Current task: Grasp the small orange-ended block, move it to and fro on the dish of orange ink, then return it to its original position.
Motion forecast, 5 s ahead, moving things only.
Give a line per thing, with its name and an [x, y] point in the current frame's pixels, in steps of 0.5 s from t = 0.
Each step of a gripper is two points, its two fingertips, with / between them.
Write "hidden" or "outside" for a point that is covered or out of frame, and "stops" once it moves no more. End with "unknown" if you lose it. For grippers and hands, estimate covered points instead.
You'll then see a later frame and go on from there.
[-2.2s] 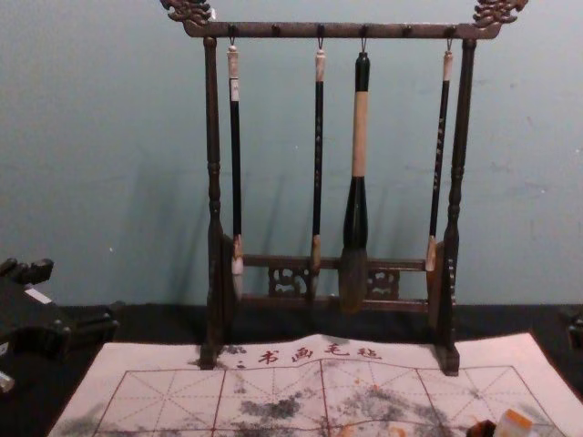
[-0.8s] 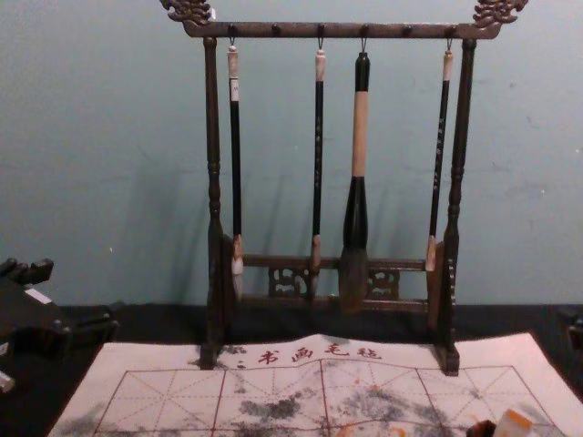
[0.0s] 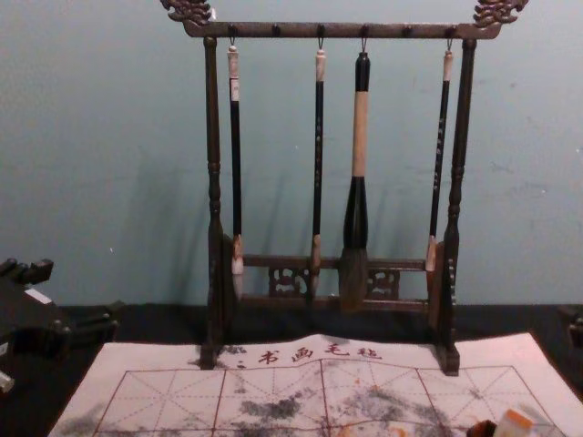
robot's right gripper: [568, 312]/outside [574, 296]/outside [532, 353]/outside [502, 435]/[551, 371] outside/[543, 387] outside/[541, 387] outside/[538, 390] [504, 430]/[527, 402] [517, 421]/[524, 413] [518, 420]/[524, 412] [516, 409]/[522, 401]

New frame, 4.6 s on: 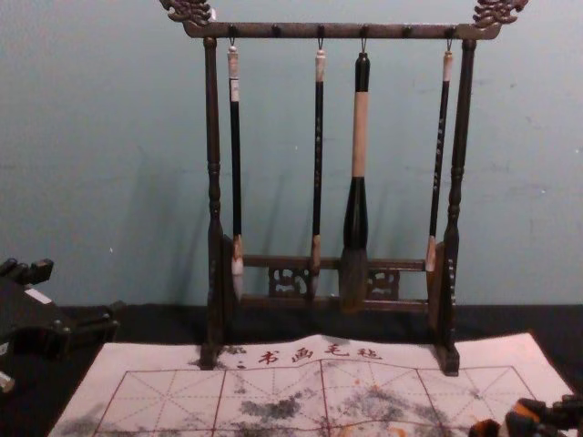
orange-ended ink block: [515, 435] [516, 426] [491, 371] [453, 352] [407, 391] [381, 429] [362, 435] [372, 431] [381, 433] [366, 435] [345, 435]
robot's right gripper: [517, 419]/[523, 411] [519, 403]/[526, 395] [524, 330]/[530, 323] [459, 319]/[464, 311] [408, 363]/[412, 353] [380, 418]/[383, 406] [358, 424]/[361, 412] [368, 395]/[372, 385] [387, 426]/[390, 415] outside/[366, 430] outside/[344, 428]

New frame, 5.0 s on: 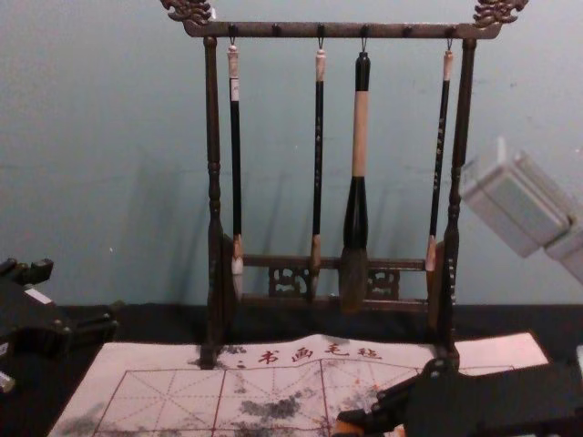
orange-ended ink block: [345, 435] [343, 435] [347, 435] [351, 435] [355, 435] [360, 435] [364, 433] [360, 434] [350, 435] [341, 435] [352, 435]
robot's right gripper: outside/[344, 428] [340, 418]/[344, 407] [363, 411]/[367, 401] [369, 427]/[372, 417] [348, 434]/[352, 423] [341, 420]/[344, 410] [358, 406]/[362, 396] [369, 415]/[372, 405] [348, 435]/[351, 424] [335, 431]/[338, 420] [349, 411]/[352, 401]

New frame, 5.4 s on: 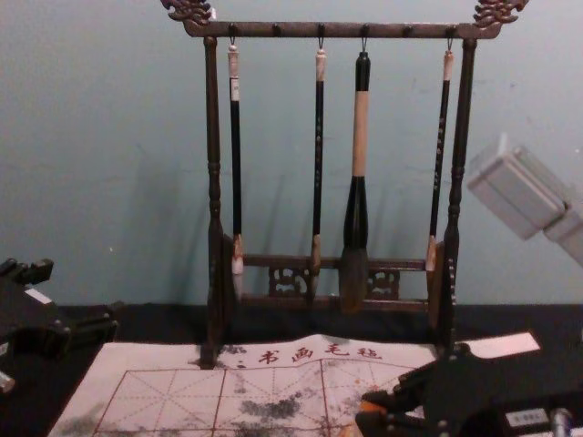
orange-ended ink block: [365, 435] [358, 435] [347, 435] [356, 435] [366, 435] [386, 410] [438, 374] [503, 375] [531, 382] [528, 395] [523, 407]
robot's right gripper: [365, 419]/[368, 408] outside/[358, 429] [341, 430]/[344, 419] [353, 413]/[356, 403] [369, 417]/[372, 407] [377, 382]/[380, 373] [458, 327]/[462, 319] [535, 333]/[539, 325] [540, 353]/[545, 346] [535, 367]/[540, 360] [528, 377]/[533, 369]

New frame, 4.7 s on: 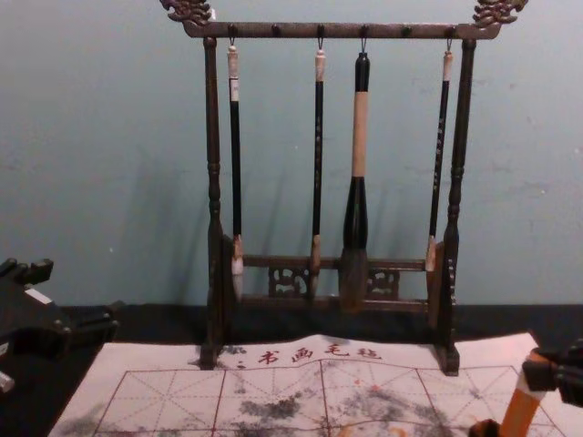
orange-ended ink block: [526, 400] [521, 412] [517, 422] [513, 431] [511, 435] stops
robot's right gripper: [532, 368]/[537, 361] [525, 385]/[530, 377] [519, 399]/[524, 392] [512, 410]/[517, 403] [509, 419]/[513, 411] [510, 422]/[514, 414] [510, 422]/[515, 414] [506, 427]/[515, 411] outside/[519, 398] outside/[525, 386] [499, 314]/[552, 269]

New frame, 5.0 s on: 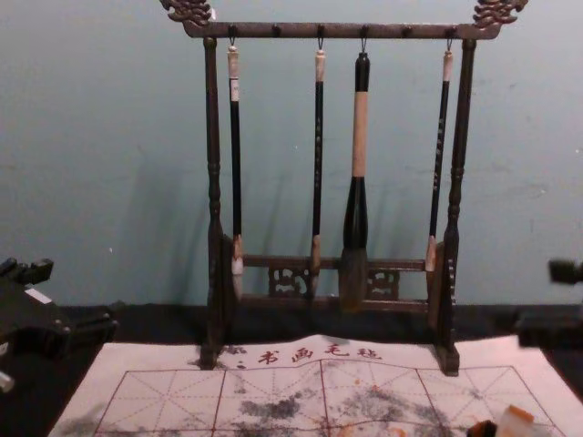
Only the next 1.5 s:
robot's right gripper: [499, 314]/[552, 269] [558, 367]/outside [567, 384]/outside [566, 383]/outside

